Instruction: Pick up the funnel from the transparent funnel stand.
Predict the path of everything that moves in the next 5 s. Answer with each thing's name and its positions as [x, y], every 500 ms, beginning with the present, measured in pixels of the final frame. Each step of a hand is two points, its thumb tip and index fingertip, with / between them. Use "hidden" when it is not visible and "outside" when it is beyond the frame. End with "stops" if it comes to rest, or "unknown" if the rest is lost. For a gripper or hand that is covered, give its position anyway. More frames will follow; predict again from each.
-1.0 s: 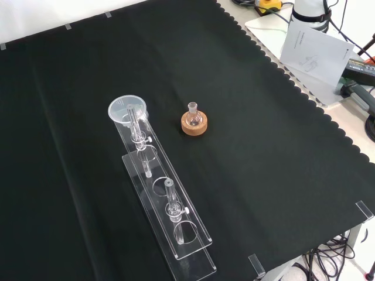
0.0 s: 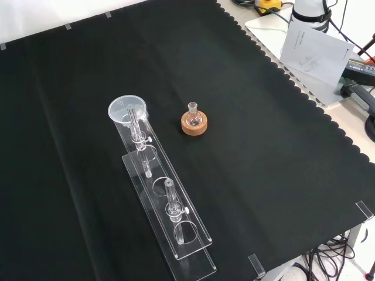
white five-fingered robot hand: outside outside outside [158, 24]/[109, 13] [168, 46]/[112, 40] [165, 72]/[104, 72] [164, 95]/[102, 100] [163, 102]/[101, 104] [161, 107]/[100, 109] [159, 111]/[98, 114] [156, 114]/[98, 118]

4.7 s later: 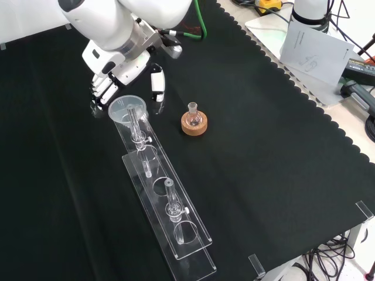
white five-fingered robot hand: [158, 113]/[97, 116] [155, 115]/[99, 119] [153, 116]/[101, 121] [149, 115]/[103, 119] [148, 109]/[103, 112] [154, 110]/[100, 114] [161, 111]/[99, 119] [165, 113]/[104, 121] [162, 114]/[102, 122] [159, 113]/[99, 123] [160, 114]/[102, 126]

